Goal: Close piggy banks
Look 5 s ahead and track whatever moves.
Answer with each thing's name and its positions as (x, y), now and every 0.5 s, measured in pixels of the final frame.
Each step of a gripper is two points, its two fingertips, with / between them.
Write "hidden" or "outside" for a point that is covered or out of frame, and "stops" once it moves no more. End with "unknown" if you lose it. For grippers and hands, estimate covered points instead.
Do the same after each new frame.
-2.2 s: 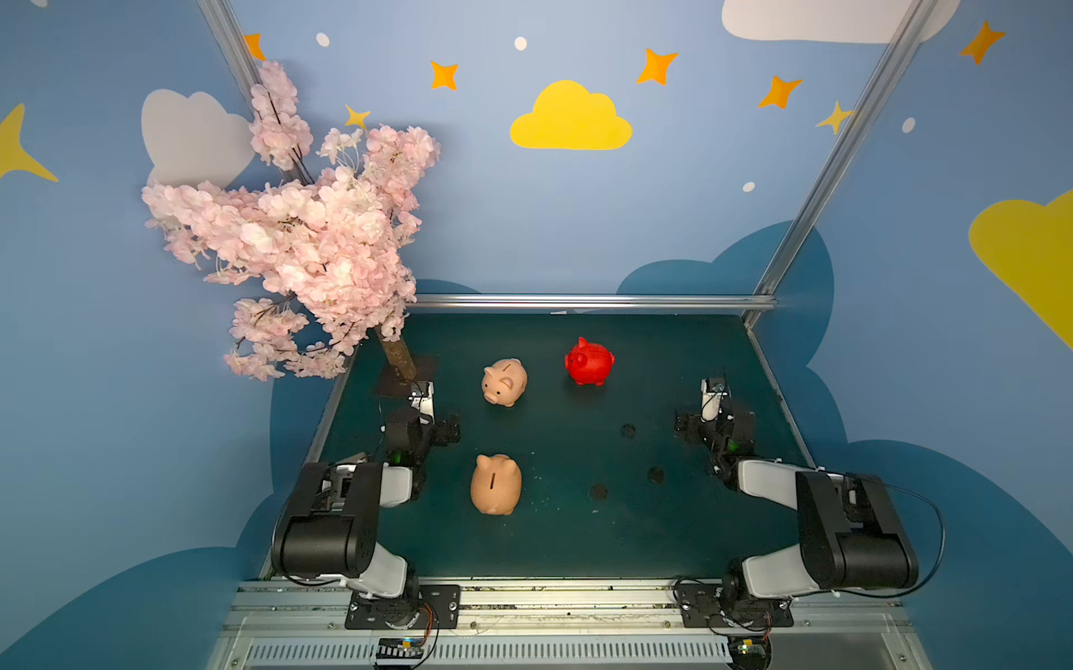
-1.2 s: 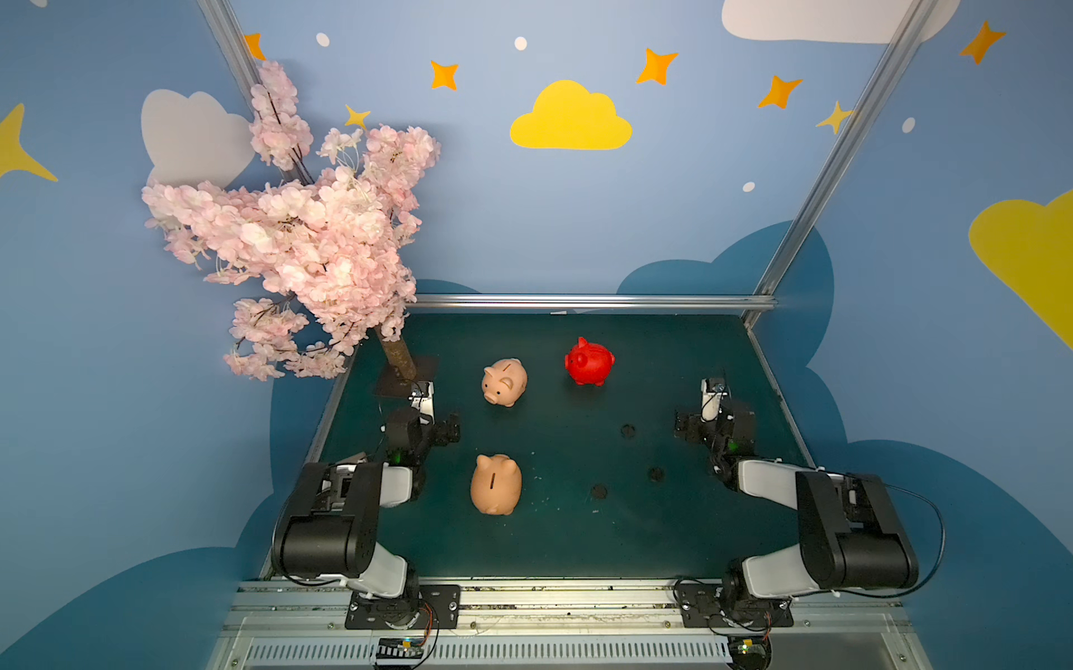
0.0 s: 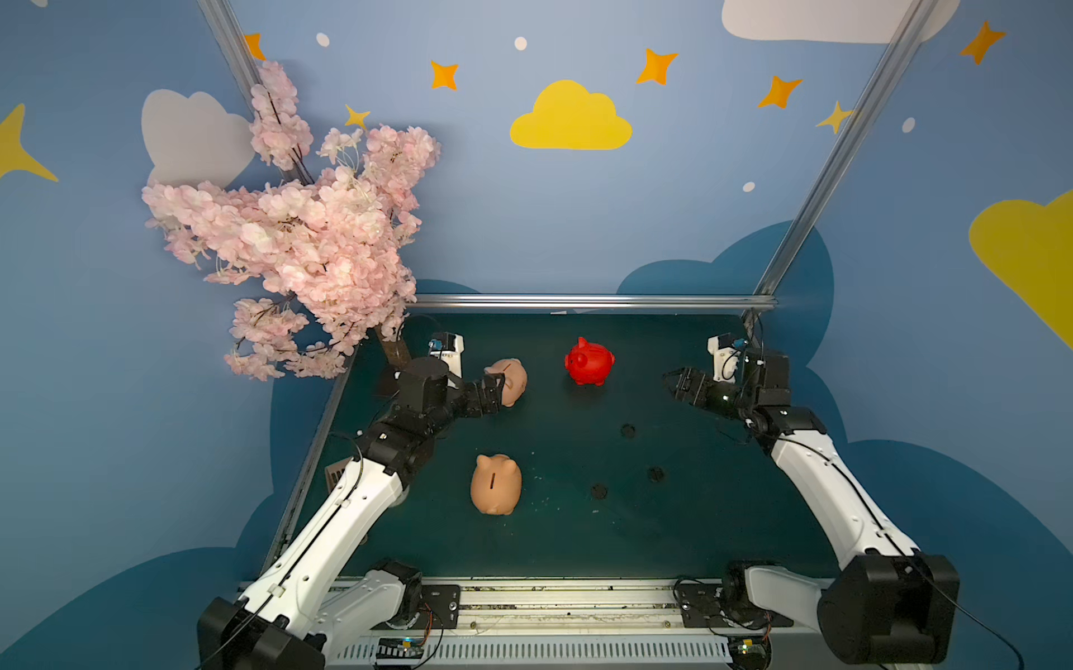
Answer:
tan piggy bank: (496, 484) (496, 484) (496, 484) (496, 484) (496, 484) (499, 483) (518, 472) (526, 464) (529, 460) (525, 462) (517, 463)
left gripper: (503, 379)/(501, 404) (519, 428)/(516, 458) (521, 459)/(518, 491) (528, 450)/(521, 480) (530, 450)/(521, 480) (530, 451)/(520, 479) (530, 437)/(528, 459) (524, 430)/(528, 446) (518, 425)/(526, 439) (515, 425)/(523, 441) (510, 422)/(515, 440)
right gripper: (666, 375)/(671, 395) (644, 415)/(650, 435) (635, 435)/(640, 456) (635, 439)/(639, 459) (634, 440)/(639, 460) (632, 443)/(637, 463) (632, 445)/(637, 465) stops

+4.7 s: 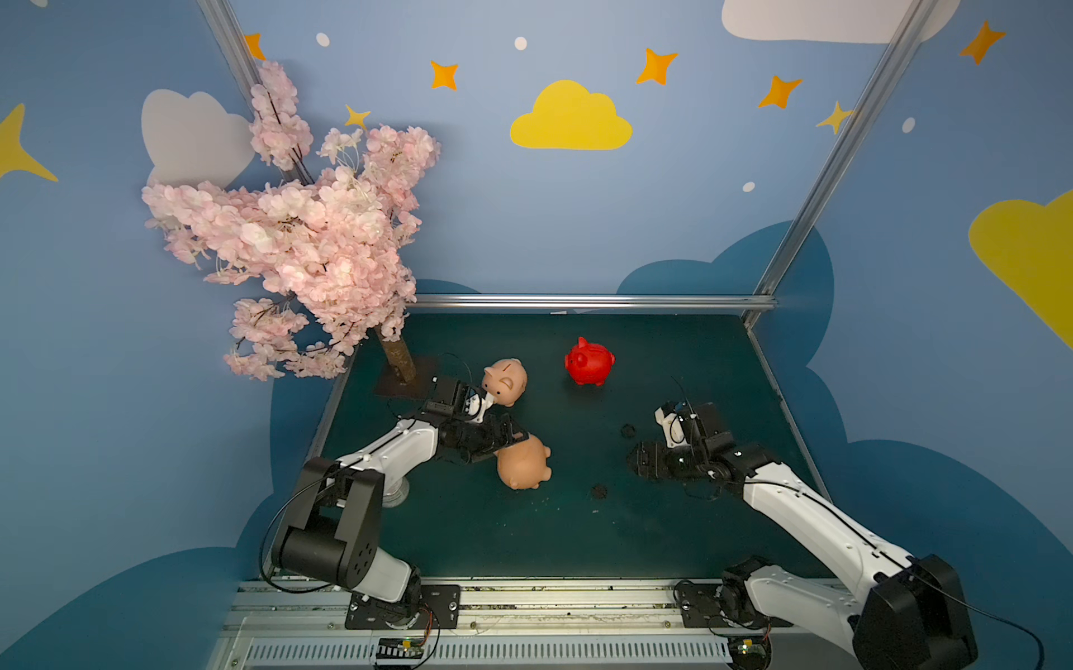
black round plug: (655, 474) (655, 474) (655, 474) (655, 474) (655, 474) (655, 474) (655, 474) (655, 473) (649, 455) (625, 445) (607, 449)
right gripper: (627, 451)/(632, 471) (640, 454)/(646, 474) (645, 458)/(650, 476) (649, 462)/(655, 478) (650, 464)/(657, 479) (652, 466)/(657, 479) (652, 469)/(657, 479) (652, 468)/(657, 478) (647, 450)/(651, 460) (625, 440)/(627, 450) (607, 444)/(608, 454)

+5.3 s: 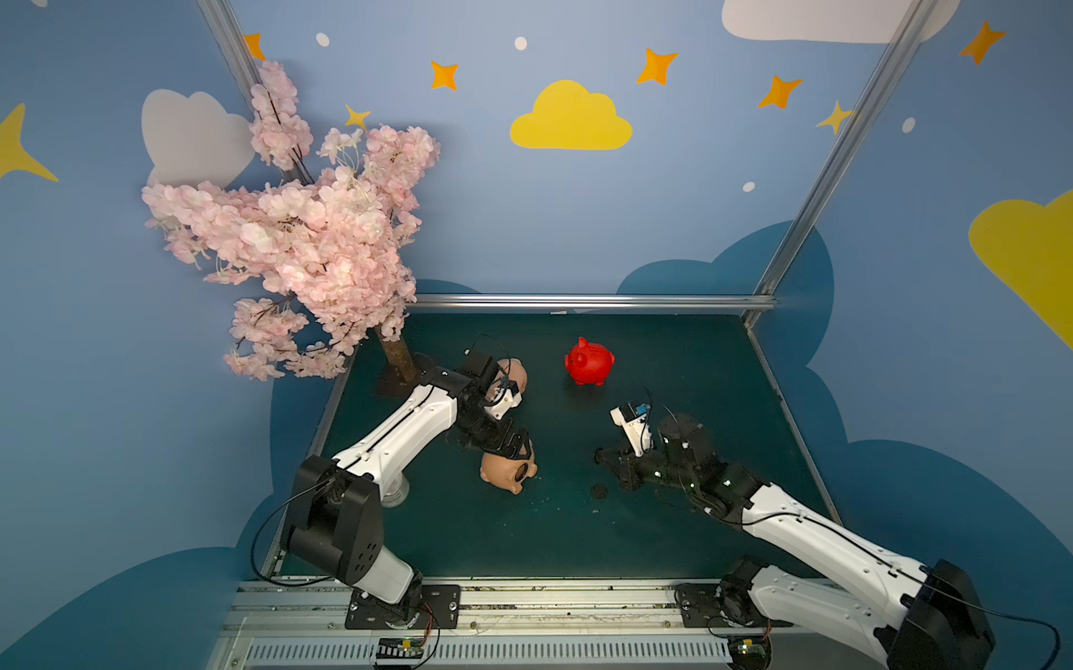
tan piggy bank: (508, 464) (511, 465) (509, 464) (509, 463) (516, 460) (527, 456) stops
black round plug: (599, 456) (601, 458) (604, 461) (600, 461) (594, 462) (585, 461) (571, 457) (566, 454) (562, 455) (557, 457) (553, 457)
right gripper: (599, 451)/(599, 461) (602, 453)/(601, 463) (606, 456)/(604, 466) (602, 456)/(600, 466) (596, 457)/(594, 467) (586, 456)/(585, 466) (573, 452)/(571, 462) (568, 449)/(566, 459) (564, 450)/(563, 460) (559, 452)/(559, 462) (555, 452)/(555, 462)

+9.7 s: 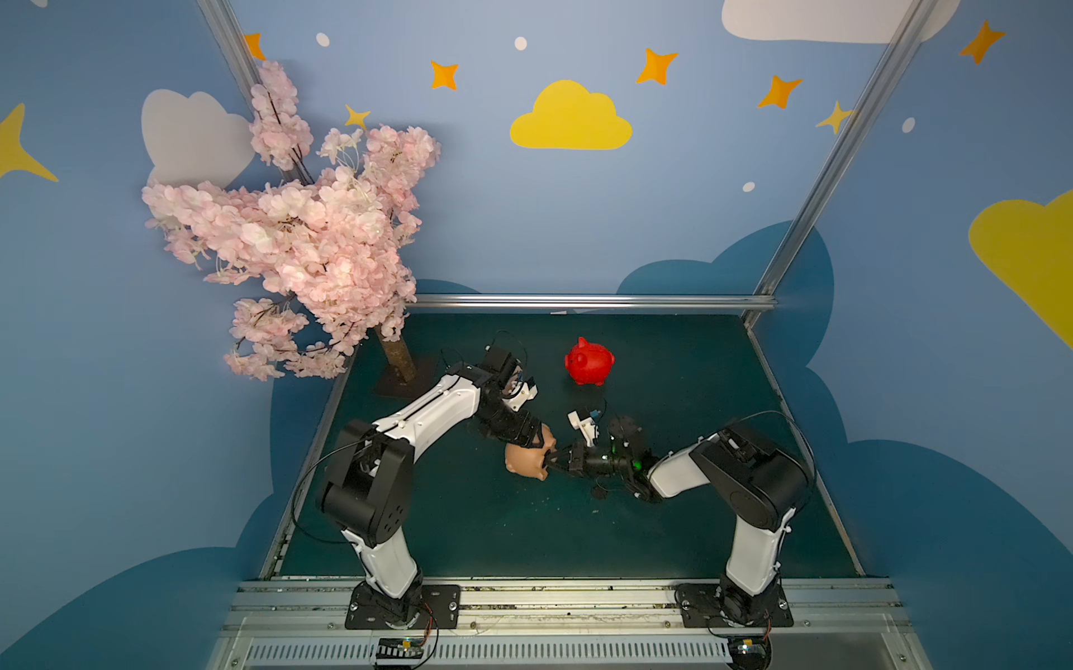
right gripper: (550, 454)/(550, 464) (548, 454)/(548, 464) (550, 454)/(550, 464) (553, 452)/(553, 463) (562, 449)/(563, 459) (579, 446)/(581, 457) (591, 442)/(592, 452) (596, 441)/(598, 452) stops

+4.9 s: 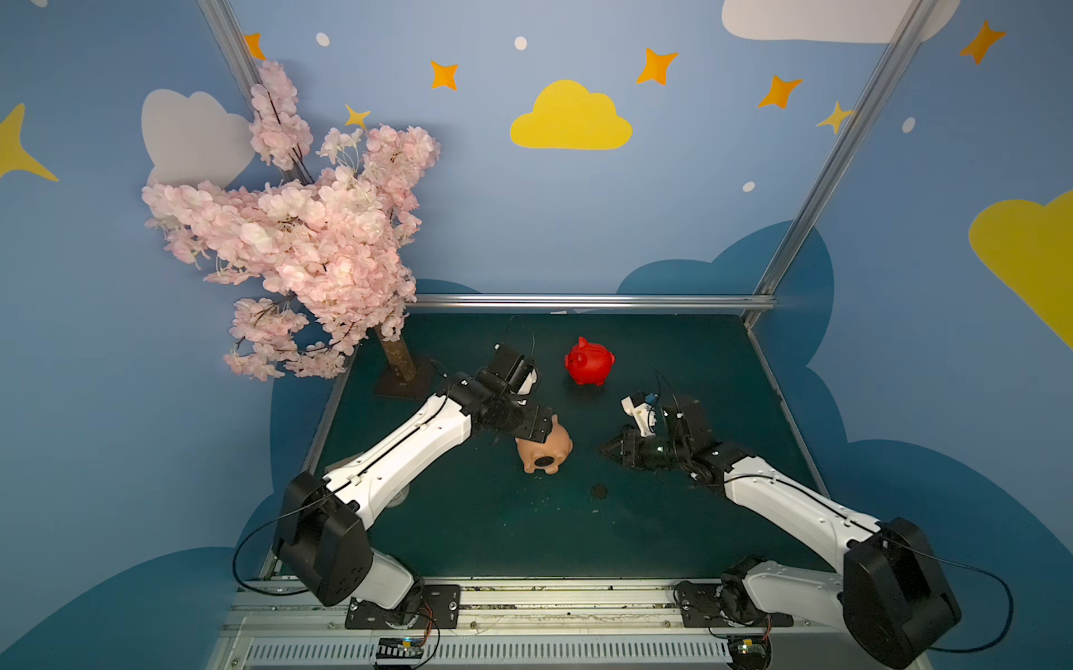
tan piggy bank: (543, 444) (540, 444) (544, 430) (550, 406) (552, 389) stops
black round plug: (543, 461) hidden hidden hidden hidden hidden hidden (538, 392) stops
left gripper: (552, 420)/(543, 442) (553, 466)/(547, 494) (565, 447)/(559, 475) (572, 422)/(567, 449) (573, 399)/(569, 425) (564, 381)/(558, 406) (547, 362)/(537, 387) (532, 356)/(520, 379) (525, 367)/(513, 386) stops

